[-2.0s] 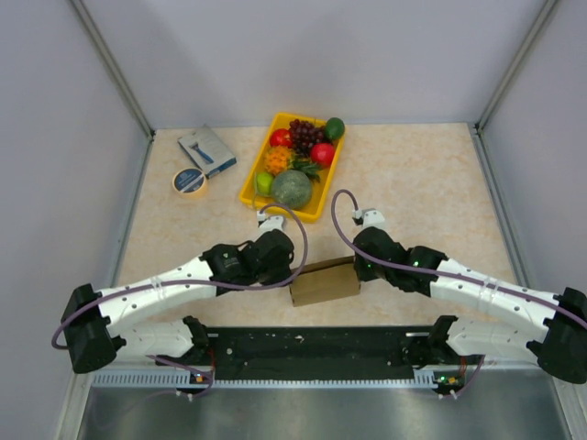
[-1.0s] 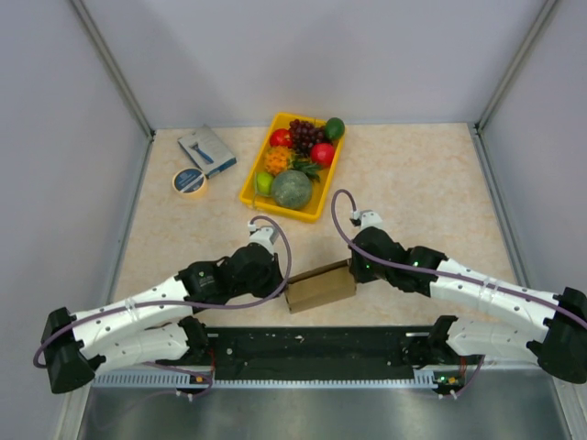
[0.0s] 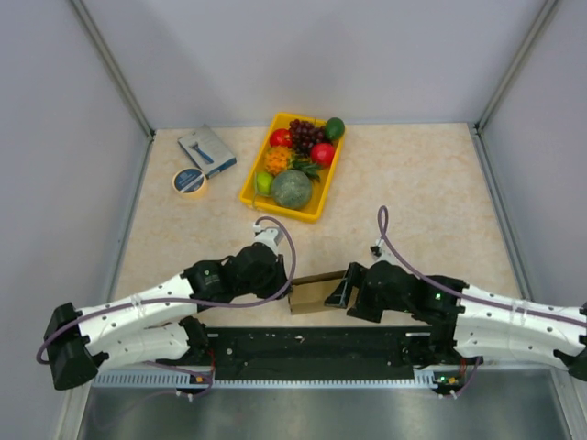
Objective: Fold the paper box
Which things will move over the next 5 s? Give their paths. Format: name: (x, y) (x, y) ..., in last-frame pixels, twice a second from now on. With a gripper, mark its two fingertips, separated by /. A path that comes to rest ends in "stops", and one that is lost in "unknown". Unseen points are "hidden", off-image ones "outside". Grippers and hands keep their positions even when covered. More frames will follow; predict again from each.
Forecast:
robot's left gripper: (288, 289)/(291, 289) (289, 291)/(289, 291) (292, 291)/(292, 291) (293, 290)/(293, 290) (292, 289)/(292, 289) (289, 292)/(297, 293) (274, 274)/(299, 288) (318, 276)/(333, 303) (321, 275)/(333, 298) (324, 279)/(333, 295) (326, 277)/(335, 294)
robot's right gripper: (326, 302)/(346, 311) (307, 291)/(319, 303) (312, 293)/(328, 304) (359, 272)/(370, 271) (361, 270)/(368, 267) (360, 270)/(360, 270) (361, 271)/(361, 271) (359, 271)/(359, 271) (355, 273)/(355, 273) (357, 275)/(357, 275) (360, 275)/(360, 275)

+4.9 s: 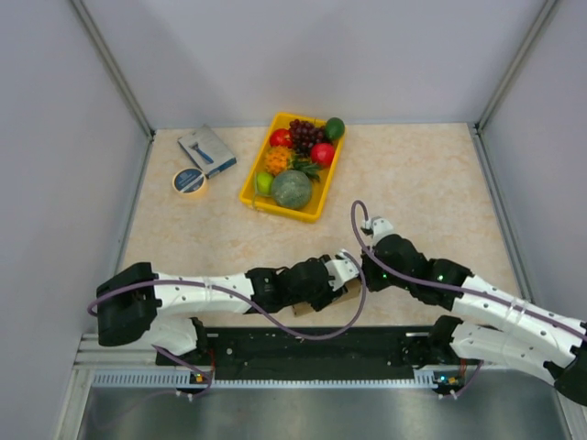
robot's left gripper: (326, 278)/(334, 294) (327, 275)/(336, 291) (328, 274)/(337, 290) (329, 273)/(338, 290) (312, 272)/(332, 300) (303, 274)/(303, 274) (309, 290)/(309, 290) (302, 296)/(302, 296) (302, 295)/(302, 295) (301, 294)/(301, 294) (299, 290)/(302, 290)
robot's right gripper: (359, 275)/(359, 275) (358, 281)/(365, 278) (362, 251)/(365, 252) (338, 270)/(338, 270) (339, 271)/(339, 271) (340, 271)/(340, 271) (340, 271)/(340, 271) (348, 259)/(348, 259) (353, 276)/(353, 276) (353, 284)/(353, 284) (354, 284)/(354, 284)

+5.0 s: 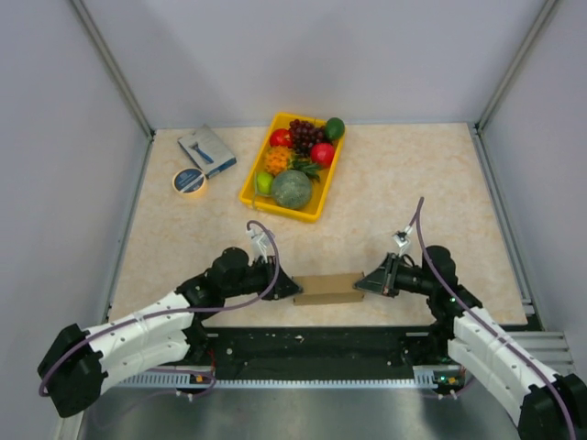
brown cardboard box: (328, 289) (328, 289) (328, 289) (331, 286) (331, 275) (329, 267) (333, 265) (348, 253) (358, 255) (360, 256) (376, 245)
robot's left gripper: (299, 288)/(302, 289) (265, 258)/(291, 260) (280, 281)/(297, 282) (297, 283)/(306, 283) (304, 234)/(312, 236) (261, 270)/(284, 277) (285, 274)/(305, 273) (320, 241)/(338, 242) (311, 213)/(334, 217) (229, 231)/(251, 237) (225, 240)/(249, 246)
robot's right gripper: (354, 283)/(354, 283) (355, 260)/(366, 261) (361, 279)/(372, 280) (360, 283)/(364, 284) (364, 254)/(369, 254) (358, 276)/(378, 277) (354, 260)/(376, 262) (357, 263)/(377, 269) (361, 243)/(386, 246) (347, 266)/(368, 251) (358, 253)/(373, 237)

